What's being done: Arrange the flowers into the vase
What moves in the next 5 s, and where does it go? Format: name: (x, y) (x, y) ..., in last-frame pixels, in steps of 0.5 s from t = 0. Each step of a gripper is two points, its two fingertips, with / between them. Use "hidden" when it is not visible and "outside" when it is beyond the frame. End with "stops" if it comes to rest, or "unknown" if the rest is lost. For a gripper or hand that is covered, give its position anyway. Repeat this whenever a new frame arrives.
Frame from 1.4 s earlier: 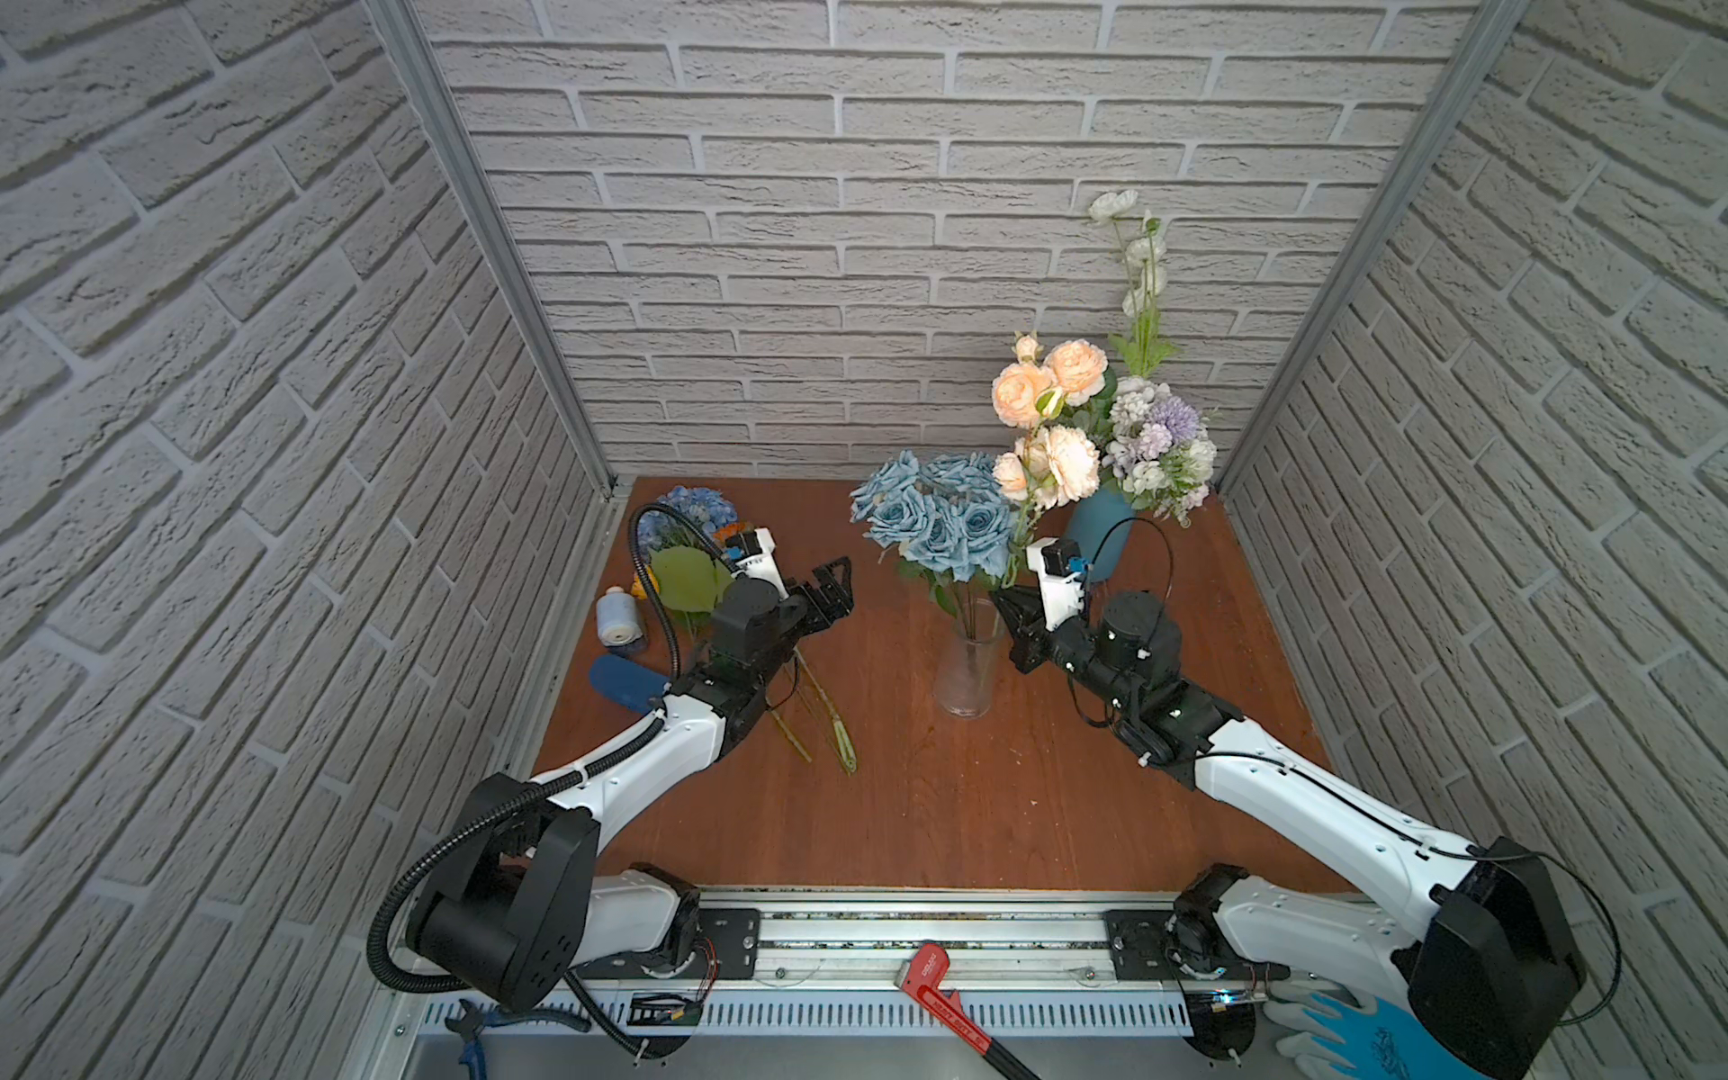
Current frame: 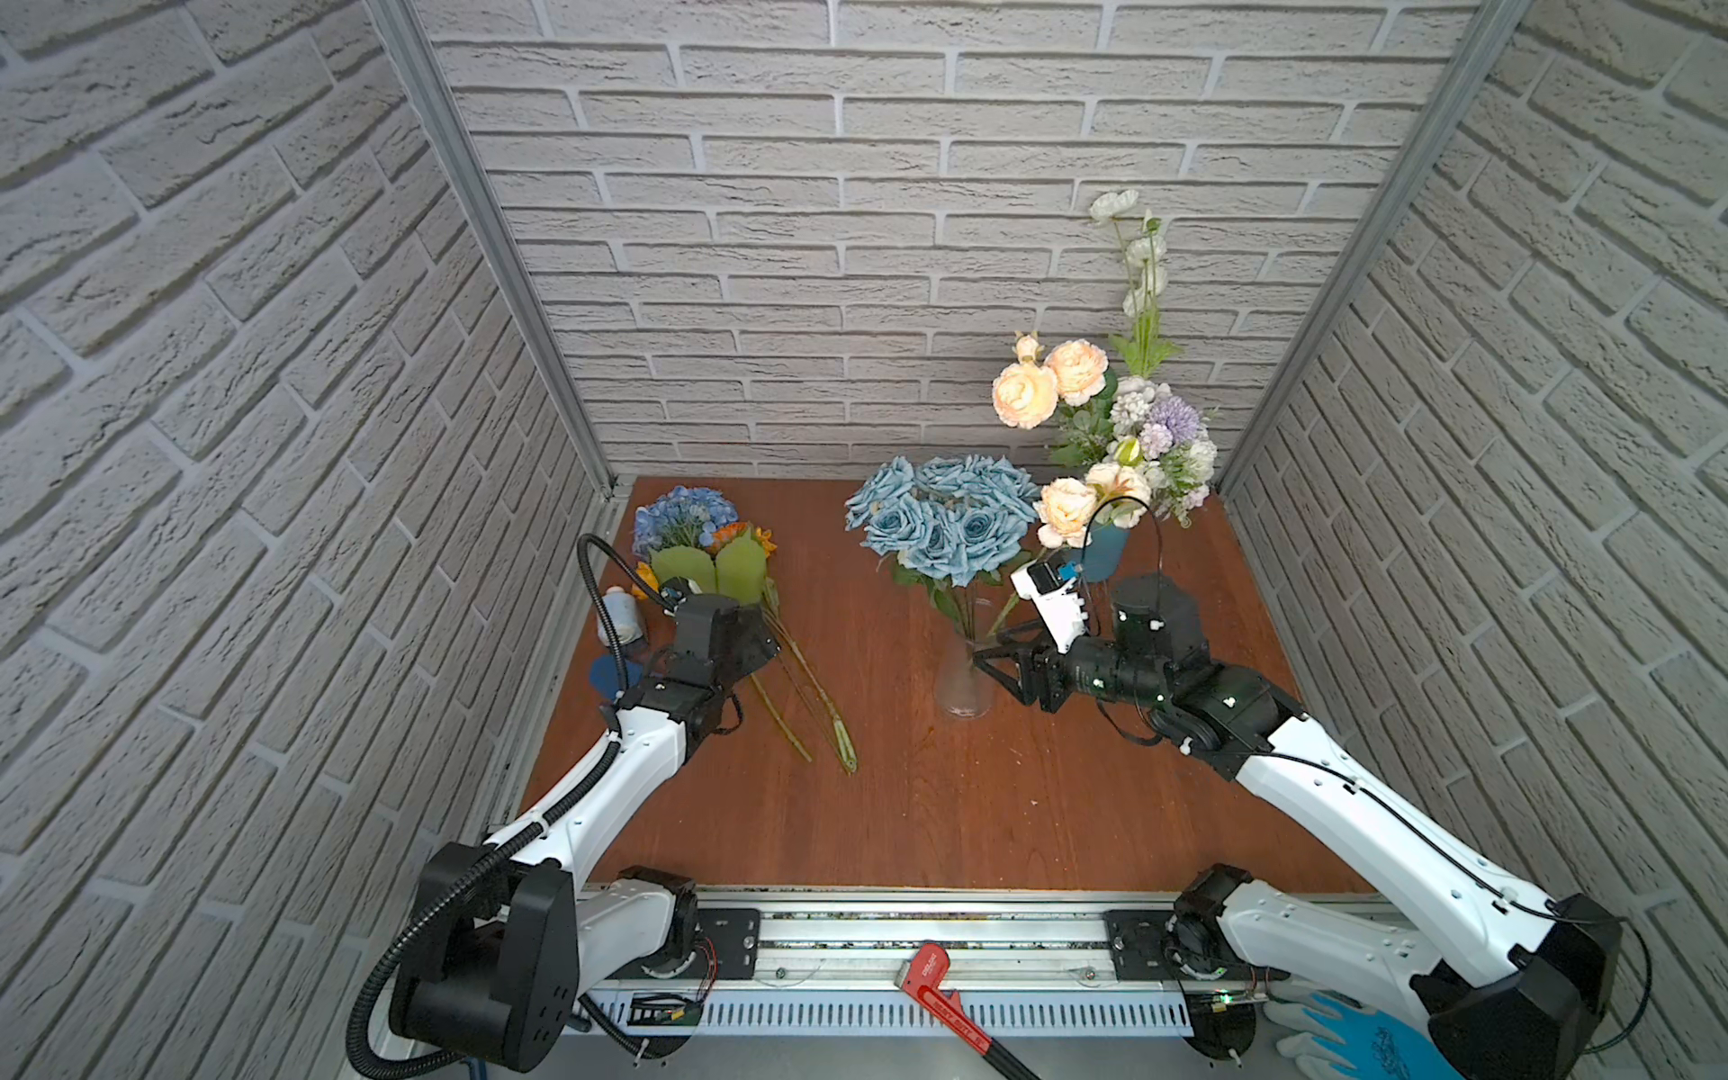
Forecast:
blue hydrangea stem: (699, 556) (700, 555) (701, 554) (704, 524) (716, 379) (787, 292) (945, 292) (1046, 296) (1064, 305) (1072, 319) (1045, 346)
robot's left gripper: (716, 656)/(762, 622) (737, 688)/(763, 668) (753, 673)/(760, 666) (745, 650)/(747, 648) (738, 563)/(741, 562) (813, 507)/(816, 508) (908, 536)/(909, 539) (927, 547)/(929, 550) (915, 523)/(944, 565) (814, 528)/(870, 542) (783, 590)/(836, 569)
robot's right gripper: (974, 658)/(995, 639) (960, 662)/(979, 644) (958, 654)/(977, 635) (958, 653)/(977, 632) (955, 622)/(973, 600) (935, 597)/(950, 571) (908, 549)/(921, 522) (913, 517)/(924, 497) (913, 511)/(915, 507) (986, 534)/(989, 531) (995, 515)/(998, 513)

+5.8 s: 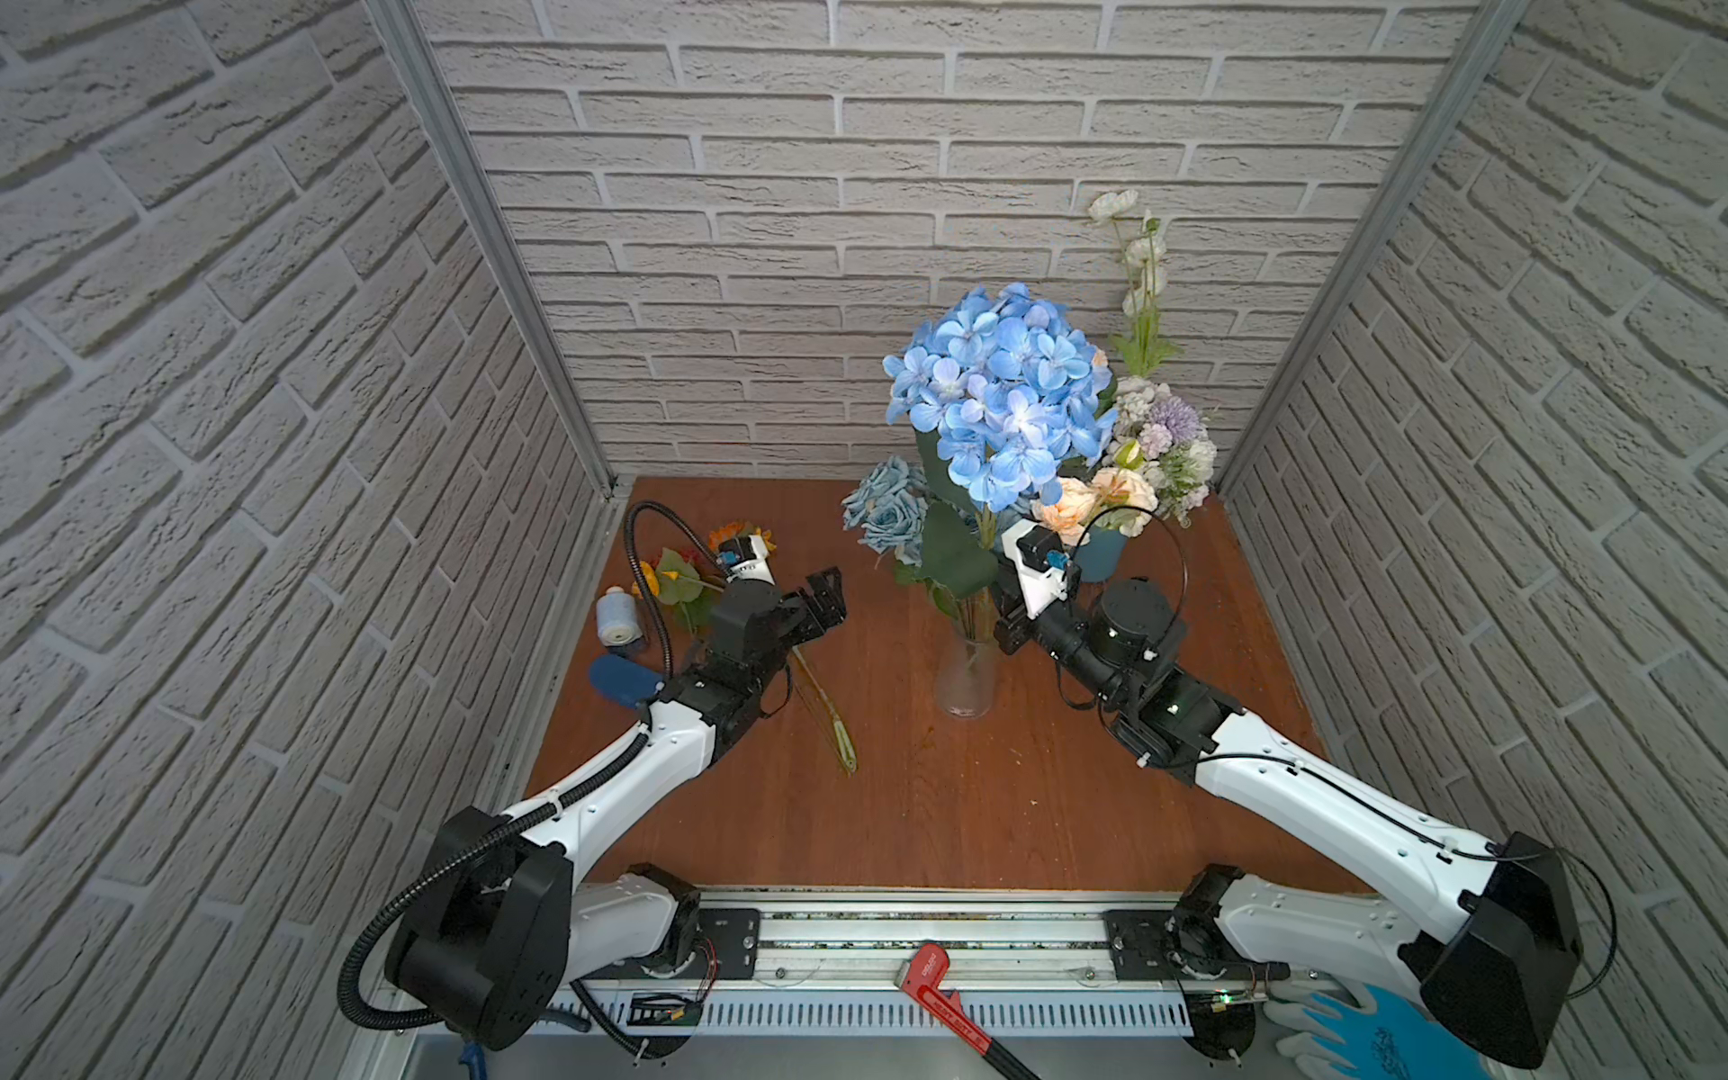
blue hydrangea stem: (994, 427) (1034, 462) (1058, 508) (1058, 514) (1069, 510) (1083, 521) (1050, 521) stops
red flower stem: (707, 583) (707, 583) (707, 583) (707, 583) (707, 583) (707, 583) (707, 583) (707, 583) (705, 583) (706, 556) (715, 496)
robot's left gripper: (785, 595)/(835, 571) (790, 600)/(839, 574) (791, 600)/(840, 574) (791, 600)/(839, 573) (768, 599)/(816, 570) (708, 606)/(756, 569) (676, 654)/(721, 615) (675, 659)/(703, 636) (699, 647)/(704, 642) (704, 628)/(705, 627) (731, 574)/(733, 573)
robot's right gripper: (975, 556)/(979, 553) (987, 581)/(990, 579) (986, 599)/(997, 593) (982, 611)/(1006, 598) (995, 640)/(1032, 618) (980, 686)/(1011, 658) (923, 692)/(952, 662) (912, 681)/(940, 651) stops

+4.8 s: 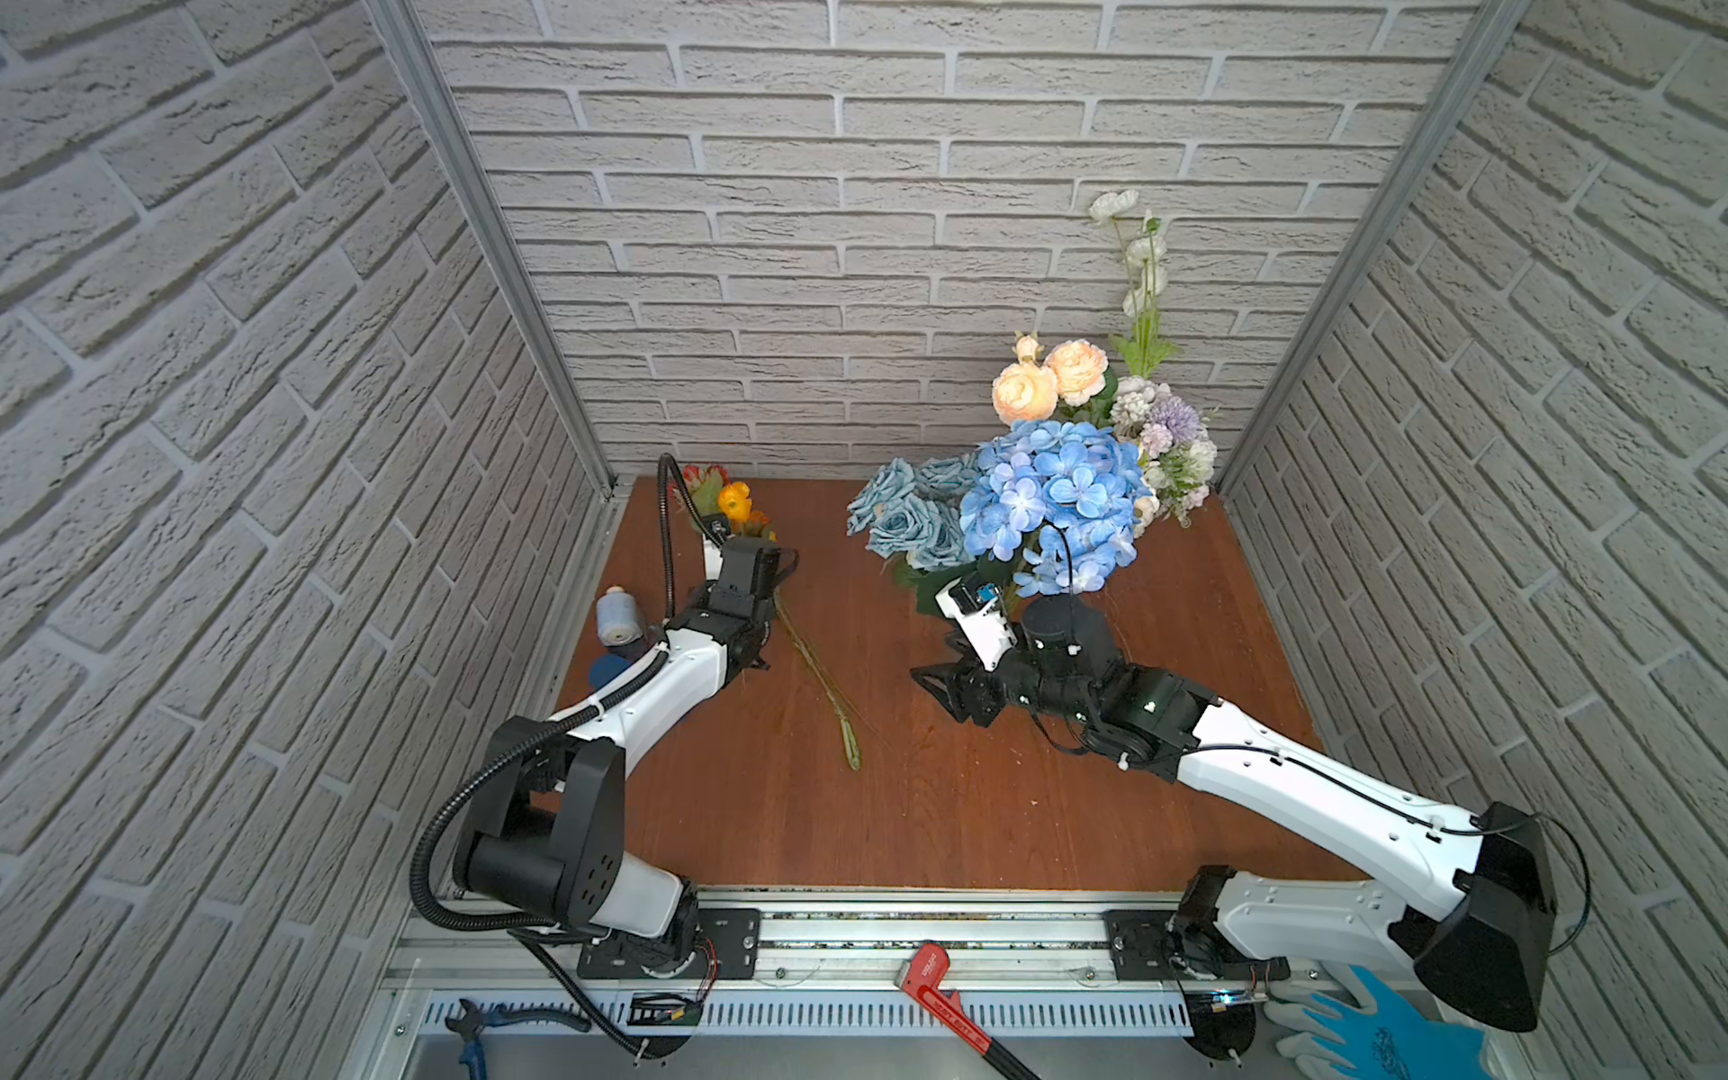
peach rose stem: (1112, 518) hidden hidden hidden hidden hidden hidden hidden (1061, 529) stops
blue hydrangea stem: (1045, 518) (1066, 516) (1086, 513) (1104, 508) stops
red flower stem: (713, 518) (719, 462) (786, 438) (894, 435) (948, 454) (953, 456) (970, 484) (957, 511) (948, 531) (961, 553) (963, 585)
robot's left gripper: (725, 584)/(727, 584) (738, 552)/(739, 552) (790, 493)/(791, 493) (882, 522)/(883, 523) (924, 542)/(925, 544) (928, 544)/(931, 548) (850, 525)/(905, 567) (767, 561)/(817, 551) (769, 570)/(816, 558) (759, 594)/(806, 574) (750, 626)/(797, 598)
robot's right gripper: (913, 673)/(943, 643) (920, 662)/(949, 631) (940, 630)/(968, 595) (922, 562)/(944, 526) (894, 545)/(911, 522) (907, 517)/(908, 515) (941, 531)/(943, 529) (952, 560)/(954, 558) (952, 553)/(954, 551) (960, 573)/(962, 571) (960, 596)/(975, 585)

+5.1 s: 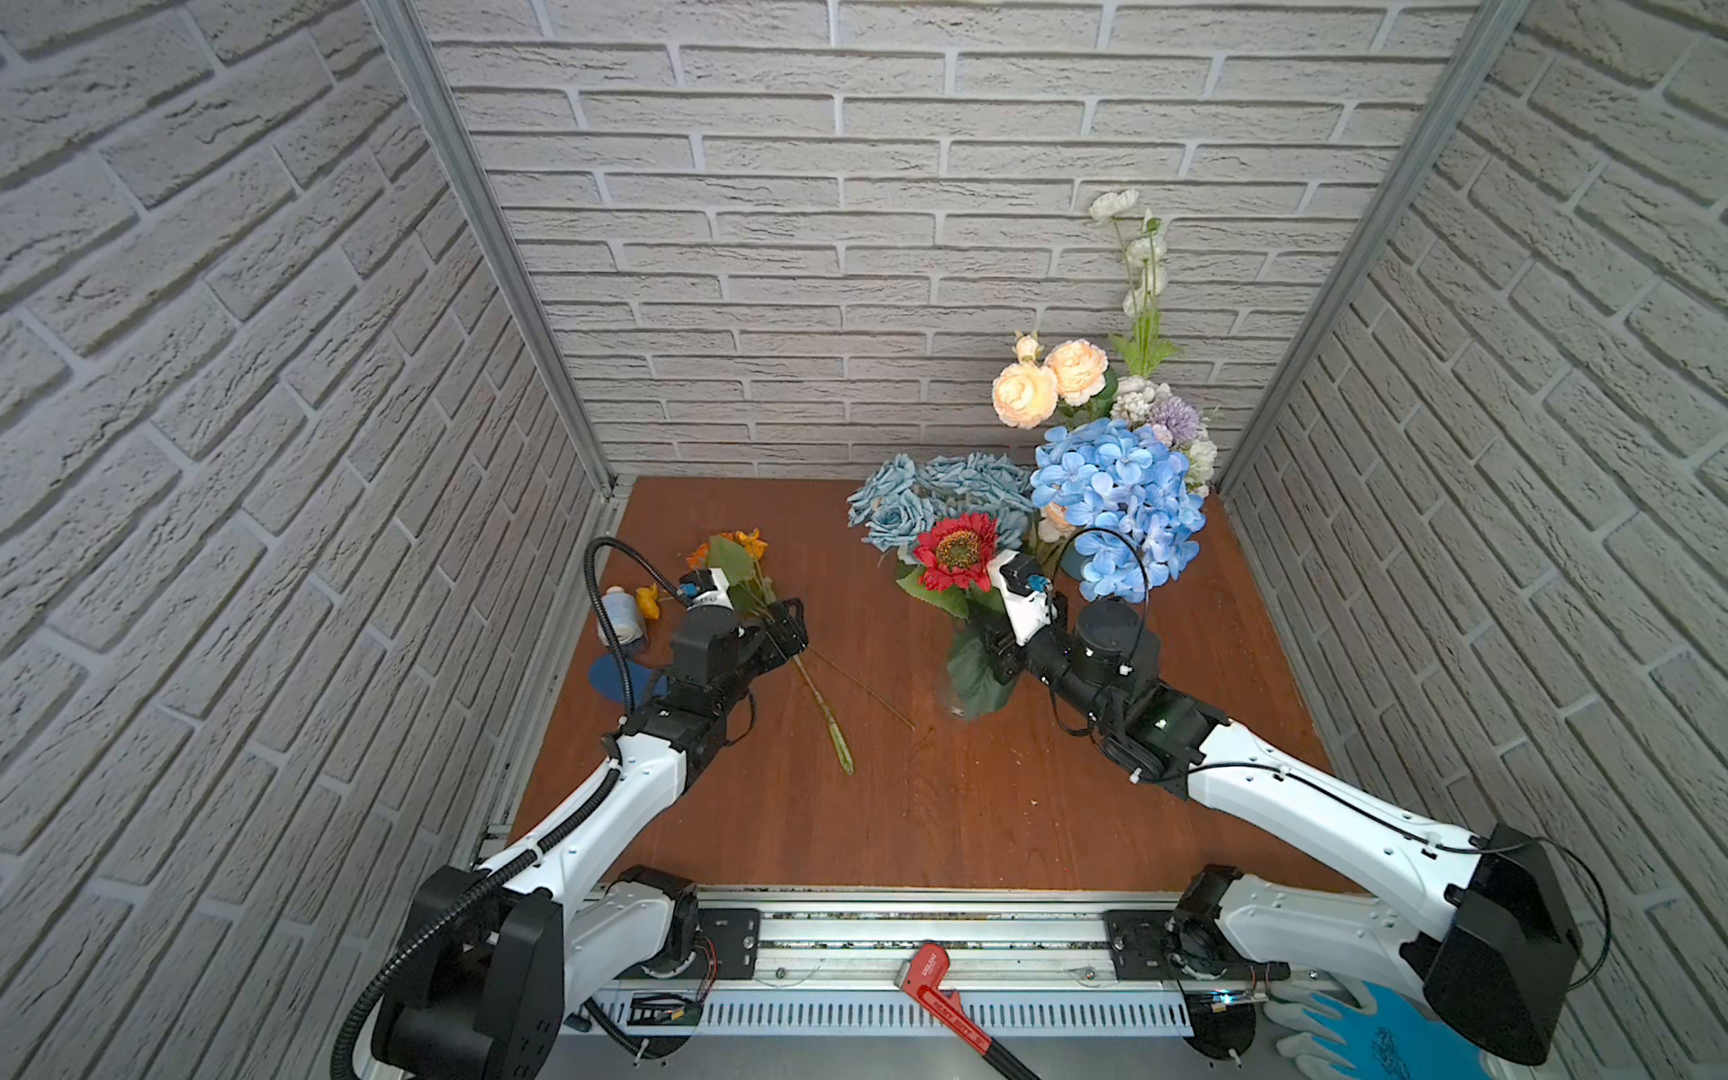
robot's left gripper: (750, 632)/(797, 603) (749, 640)/(797, 610) (751, 630)/(799, 599) (756, 627)/(802, 598) (757, 628)/(803, 597) (717, 627)/(761, 589) (680, 629)/(718, 585) (686, 632)/(722, 588) (683, 636)/(720, 593) stops
robot's right gripper: (961, 599)/(979, 585) (968, 622)/(997, 597) (975, 625)/(995, 604) (969, 595)/(970, 594) (969, 619)/(971, 618) (971, 651)/(994, 630) (908, 718)/(923, 693) (826, 708)/(840, 689) (811, 708)/(830, 688) (814, 698)/(825, 689) (815, 692)/(817, 690)

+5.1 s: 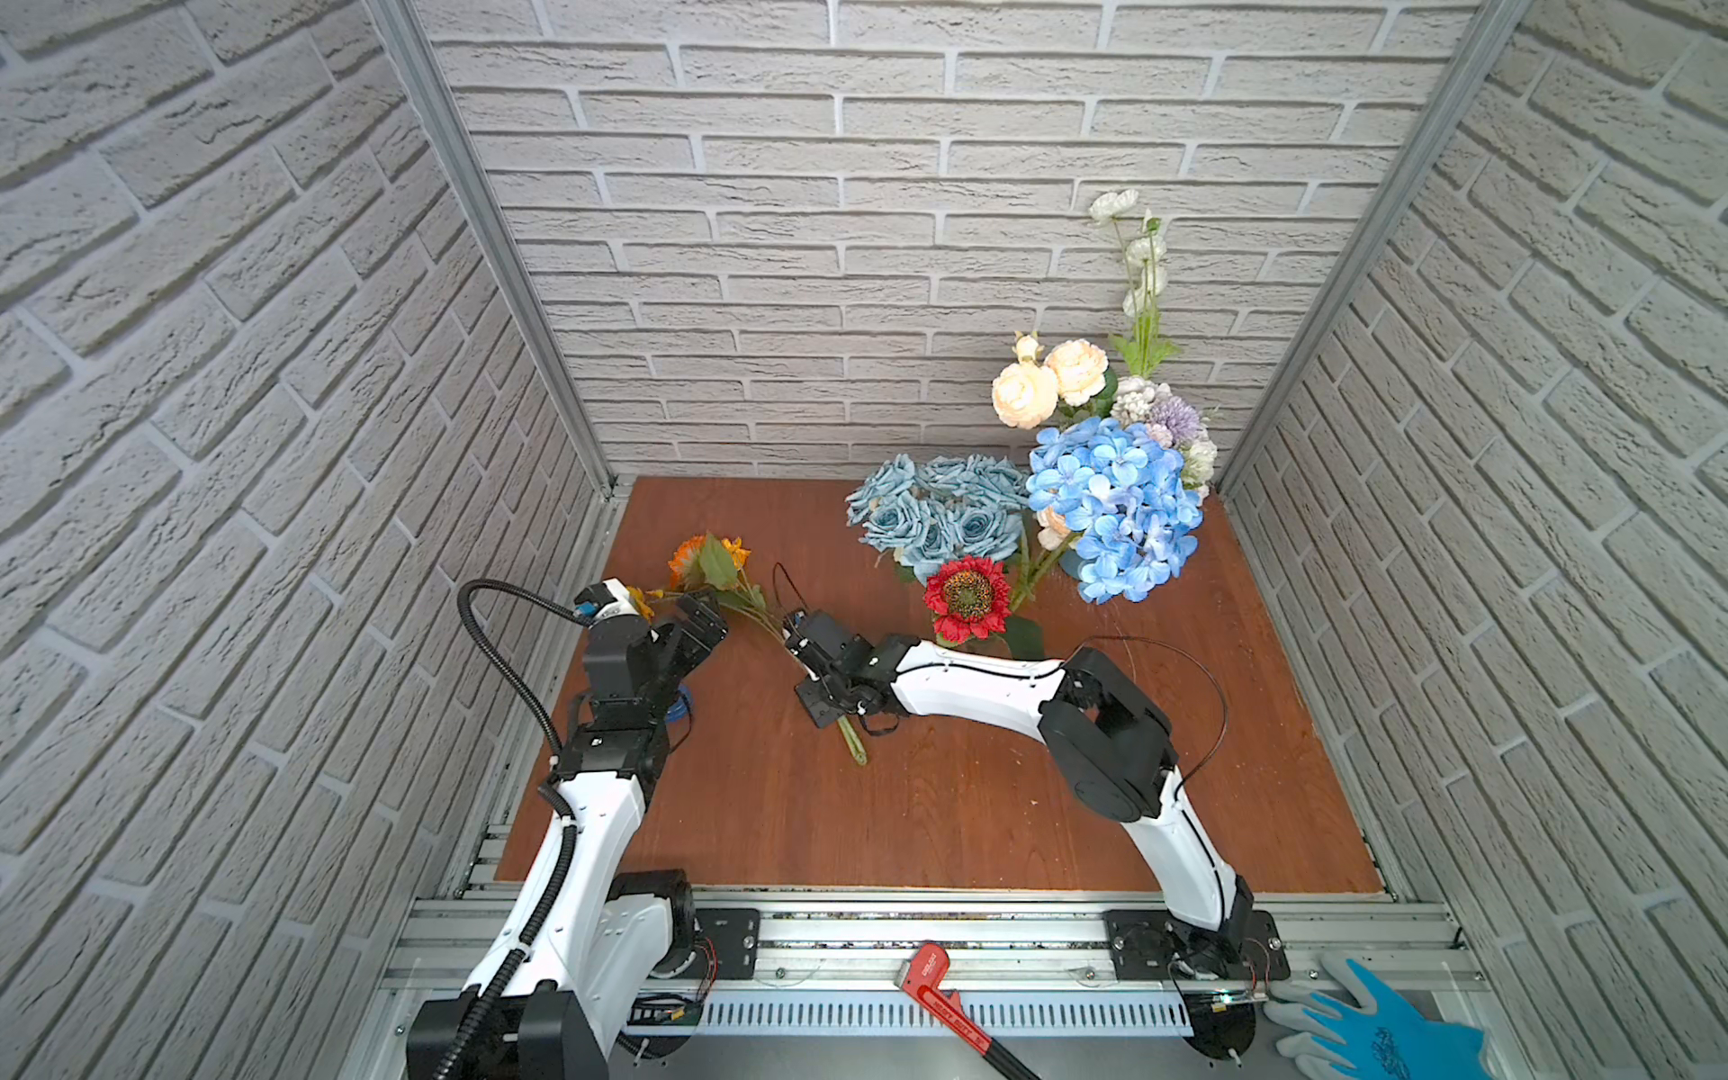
red flower stem: (972, 607) (994, 591) (990, 601) (986, 606) (985, 603) (996, 596) (999, 594) (1004, 594) (1026, 589) stops
orange sunflower stem: (721, 572) (729, 518) (720, 572) (732, 586) (734, 589) (734, 589) (734, 589) (748, 551) (721, 454) (698, 422) (681, 418)
yellow poppy stem: (764, 621) (767, 548) (773, 581) (777, 610) (778, 616) stops
robot's left gripper: (670, 636)/(708, 592) (683, 619)/(718, 580) (725, 652)/(756, 613) (724, 659)/(757, 618) (709, 666)/(744, 623) (708, 665)/(743, 621) (707, 662)/(742, 619) (704, 646)/(740, 605) (705, 634)/(741, 595) (714, 586)/(741, 564) (762, 547)/(780, 535)
robot's right gripper: (819, 687)/(821, 686) (827, 637)/(829, 636) (829, 675)/(831, 675) (809, 720)/(827, 711) (834, 645)/(852, 627) (841, 643)/(859, 625) (846, 640)/(850, 636) (850, 631)/(851, 630) (835, 583)/(836, 582) (822, 566)/(824, 565) (815, 579)/(816, 578)

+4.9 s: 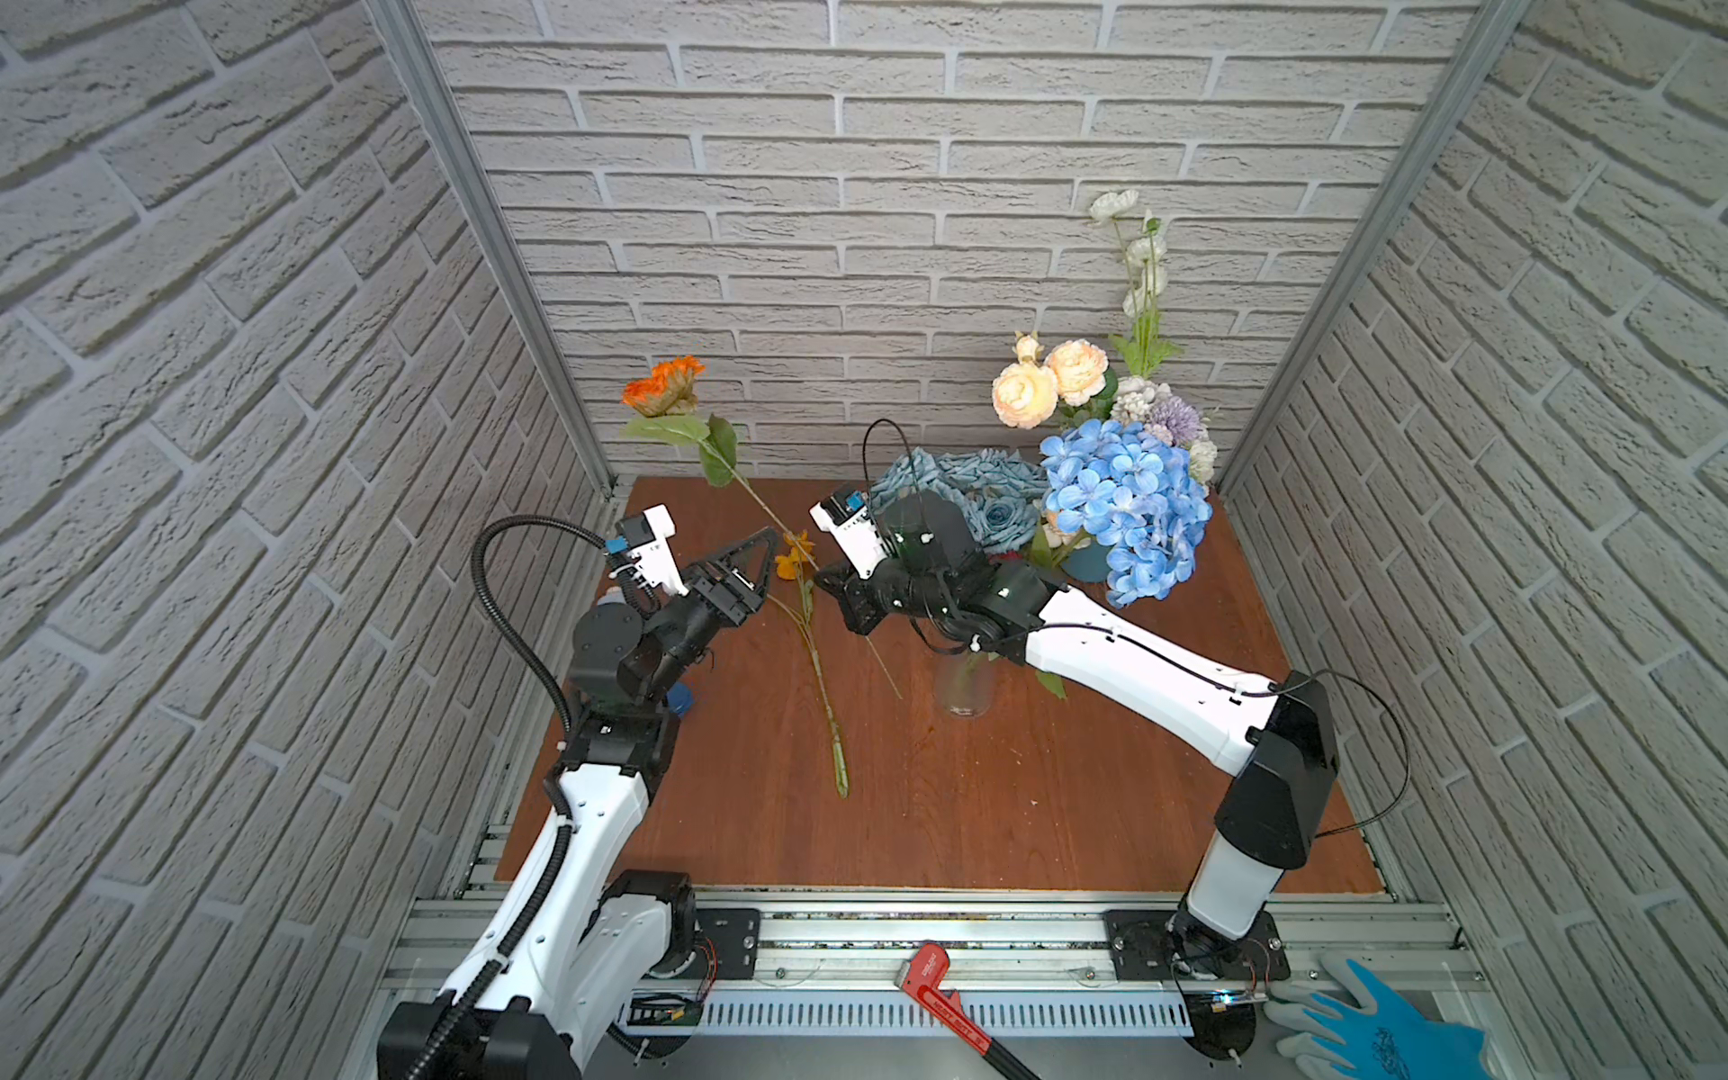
orange sunflower stem: (683, 418) (671, 412) (675, 408) (741, 411) (798, 412) (837, 409) (875, 426) (901, 436) (927, 491) (924, 521) (910, 526)
robot's left gripper: (756, 544)/(775, 534) (784, 525)/(789, 522) (792, 532)/(792, 532) (844, 540)/(845, 540) (895, 524)/(896, 525) (930, 520)/(932, 521) (943, 515)/(945, 516) (956, 538)/(957, 539) (956, 590)/(957, 591) (934, 596)/(990, 630) (880, 611)/(943, 636)
robot's right gripper: (817, 578)/(818, 577) (809, 580)/(811, 579) (804, 594)/(829, 567) (913, 576)/(949, 539) (951, 578)/(1013, 534) stops

